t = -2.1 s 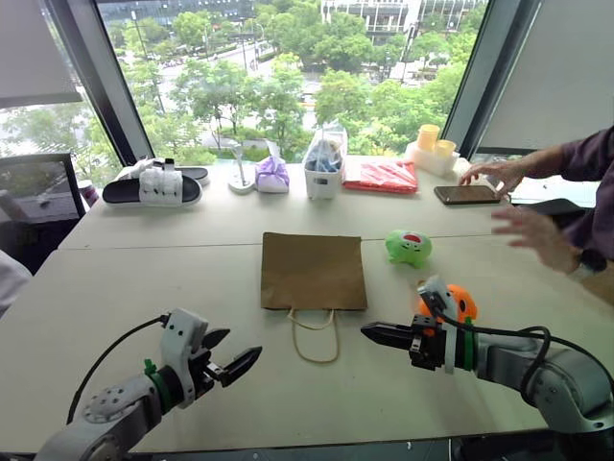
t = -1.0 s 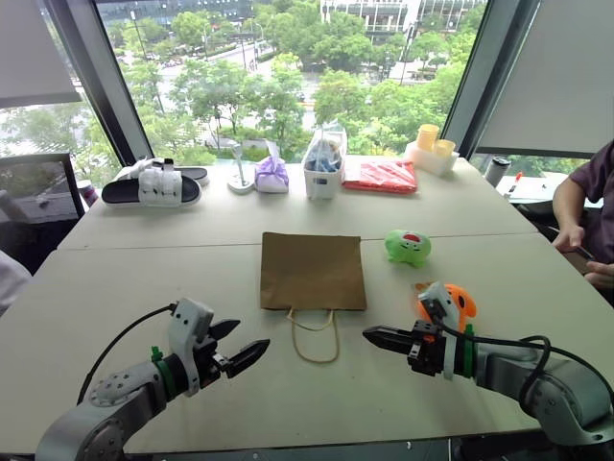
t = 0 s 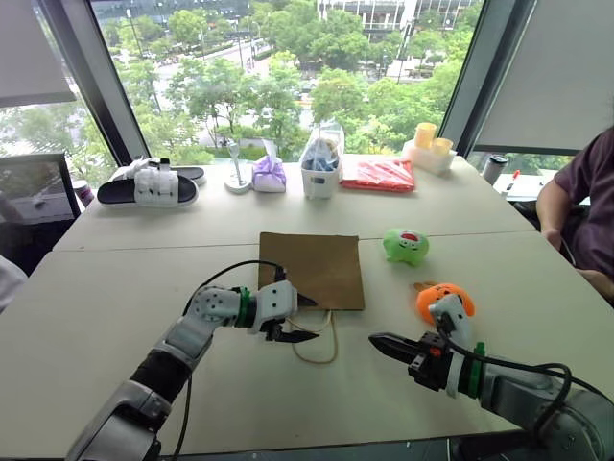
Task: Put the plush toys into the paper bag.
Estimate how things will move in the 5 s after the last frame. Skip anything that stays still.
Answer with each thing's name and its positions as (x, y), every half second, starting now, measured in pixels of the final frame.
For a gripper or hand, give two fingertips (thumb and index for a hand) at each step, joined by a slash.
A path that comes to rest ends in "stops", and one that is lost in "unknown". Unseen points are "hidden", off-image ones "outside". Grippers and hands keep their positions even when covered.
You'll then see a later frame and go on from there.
brown paper bag: (311, 272) (315, 272) (318, 272) (322, 272) (322, 268) (320, 266) (322, 266) (323, 266) stops
orange plush toy: (444, 303) (443, 303) (441, 303) (438, 303) (436, 303) (437, 303) (440, 303) (432, 298) (419, 289) (397, 283) (349, 288)
left gripper: (318, 304)/(319, 335) (331, 281)/(332, 293) (343, 248)/(343, 255) (358, 217)/(358, 220) (380, 197)/(381, 200) (364, 189)/(365, 192) (352, 197)/(353, 200) (351, 199)/(352, 202) (353, 199)/(354, 202) (357, 199)/(358, 202) (366, 196)/(366, 198)
right gripper: (369, 336)/(368, 339) (353, 323)/(352, 326) (333, 301)/(331, 304) (317, 284)/(314, 287) (318, 283)/(311, 288) (326, 278)/(307, 288) (348, 267)/(320, 283) (371, 265)/(346, 280) (393, 267)/(376, 280) (399, 271)/(389, 282) (348, 278)/(340, 288)
hand on the left: (557, 250)/(551, 250) (556, 249)/(549, 248) (553, 248)/(546, 246) stops

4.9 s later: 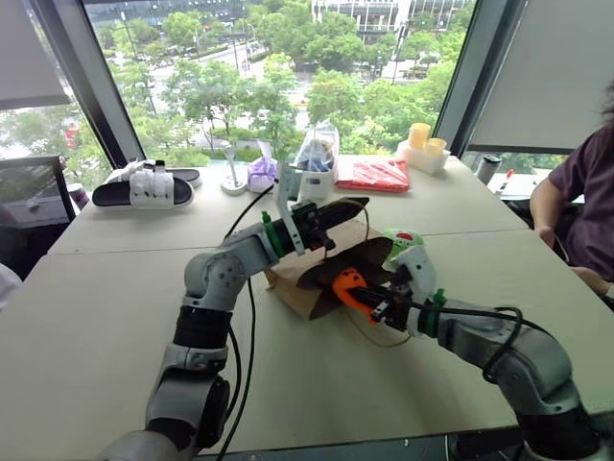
brown paper bag: (327, 268) (326, 267) (326, 268) (325, 267) (324, 267) (323, 261) (325, 261) (324, 255) (326, 256) (331, 257) (334, 261)
orange plush toy: (353, 291) (332, 275) (326, 276) (326, 276) (325, 276) (320, 268) (325, 265) (320, 263) (321, 264) stops
green plush toy: (402, 246) (402, 246) (402, 246) (403, 245) (404, 243) (436, 239) (360, 257) (350, 253) (351, 254) (354, 255) (357, 258)
left gripper: (368, 198)/(369, 201) (354, 186)/(355, 189) (345, 184)/(346, 187) (339, 186)/(340, 189) (333, 187)/(334, 190) (338, 161)/(339, 164) (349, 164)/(350, 167) (329, 154)/(330, 157) (326, 155)/(327, 158) (331, 156)/(332, 158) (337, 163)/(338, 166)
right gripper: (354, 281)/(345, 291) (326, 265)/(317, 278) (376, 256)/(349, 279) (403, 235)/(382, 247) (406, 230)/(388, 239) (437, 224)/(428, 234) (364, 243)/(352, 253) (350, 238)/(336, 251) (399, 230)/(373, 241) (419, 307)/(417, 310) (408, 293)/(406, 295)
hand on the right: (572, 268)/(579, 279) (575, 269)/(581, 279) (575, 269)/(581, 279) (572, 268)/(579, 278) (571, 267)/(579, 278) (568, 265)/(576, 276) (570, 263)/(579, 276) (569, 264)/(578, 276) (571, 264)/(579, 276) (594, 236)/(588, 250) outside

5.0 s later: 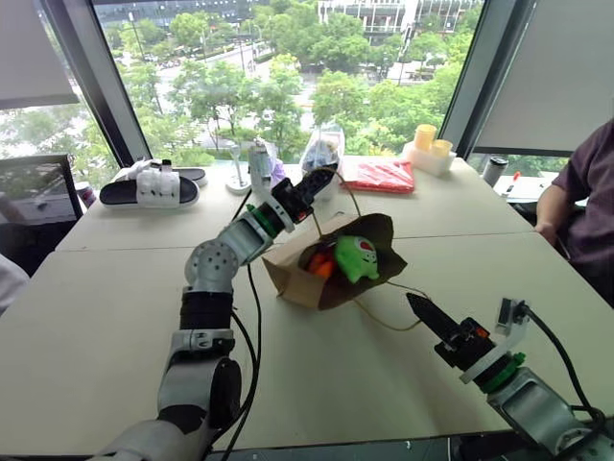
brown paper bag: (334, 261) (356, 261) (344, 261) (326, 257) (320, 256) (314, 255) (317, 256) (324, 256) (340, 251) (370, 263) (366, 271)
green plush toy: (357, 258) (370, 242) (352, 252) (340, 248) (327, 246) (318, 245) (319, 245) hidden hidden hidden hidden
black smartphone: (565, 250) hidden hidden (554, 244) (556, 246) (557, 247) (559, 247) (560, 247) (562, 247) (558, 247) (571, 253)
left gripper: (337, 163)/(338, 166) (329, 141)/(330, 144) (335, 178)/(336, 181) (295, 175)/(296, 179) (272, 211)/(284, 216) (256, 240)/(277, 249) (276, 256)/(305, 273) (299, 271)/(318, 285) (310, 262)/(313, 266) (335, 240)/(339, 244) (316, 246)/(324, 269)
right gripper: (408, 293)/(406, 295) (445, 191)/(441, 194) (417, 220)/(413, 225) (378, 257)/(376, 260) (358, 268)/(353, 270) (338, 267)/(334, 270) (319, 260)/(316, 263) (308, 261)/(305, 264) (313, 272)/(311, 274) (360, 302)/(358, 304) (354, 311)/(352, 314)
hand on the right: outside outside outside outside outside (566, 263)/(571, 272) (564, 262)/(571, 272) (566, 262)/(573, 272) (568, 263)/(575, 273) (564, 261)/(571, 271) (577, 268)/(583, 278)

